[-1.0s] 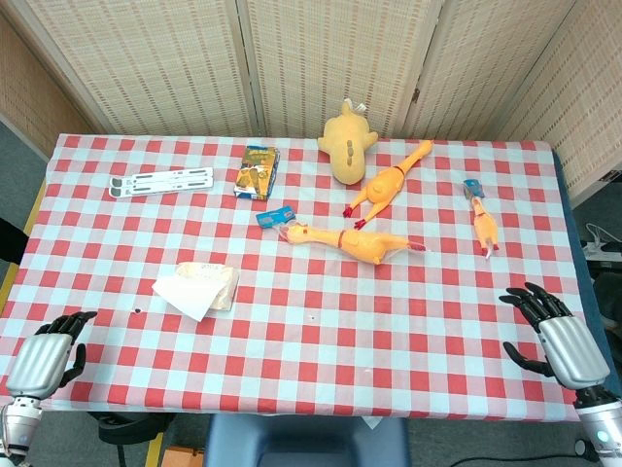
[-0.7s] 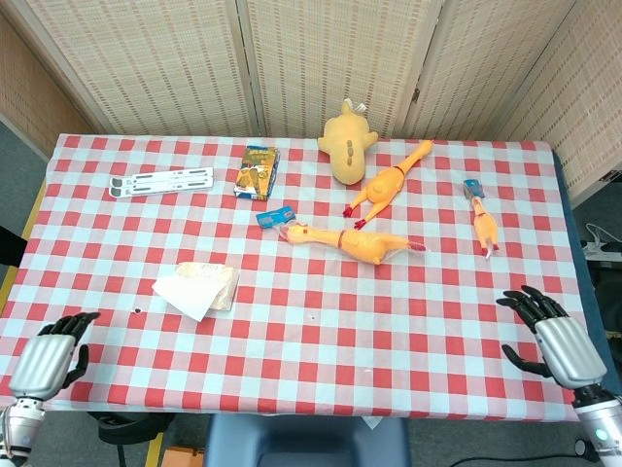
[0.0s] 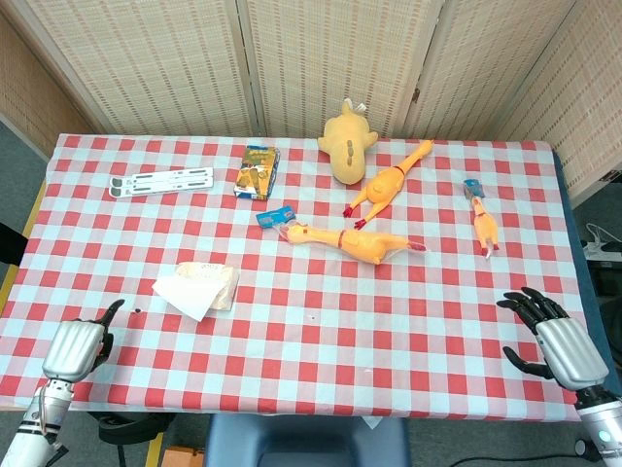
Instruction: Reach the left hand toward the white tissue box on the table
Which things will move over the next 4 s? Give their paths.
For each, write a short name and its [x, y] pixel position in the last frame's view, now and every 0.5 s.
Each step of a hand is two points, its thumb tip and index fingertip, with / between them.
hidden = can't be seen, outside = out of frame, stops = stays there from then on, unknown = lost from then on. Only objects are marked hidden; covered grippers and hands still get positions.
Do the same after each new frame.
white tissue sheet: [191, 294] [194, 294] [196, 276] [196, 268] [195, 271] [194, 273] [183, 279] [145, 267] [105, 279]
left robot hand: [110, 335]/[123, 301] [155, 315]/[165, 283] [164, 304]/[171, 273] [165, 296]/[173, 261] [173, 285]/[181, 247] [176, 282]/[182, 266] [163, 273]/[165, 265] [118, 252]/[119, 243] [73, 266]/[72, 257]
right robot hand: [503, 348]/[497, 303] [510, 348]/[503, 303] [503, 354]/[494, 311] stops

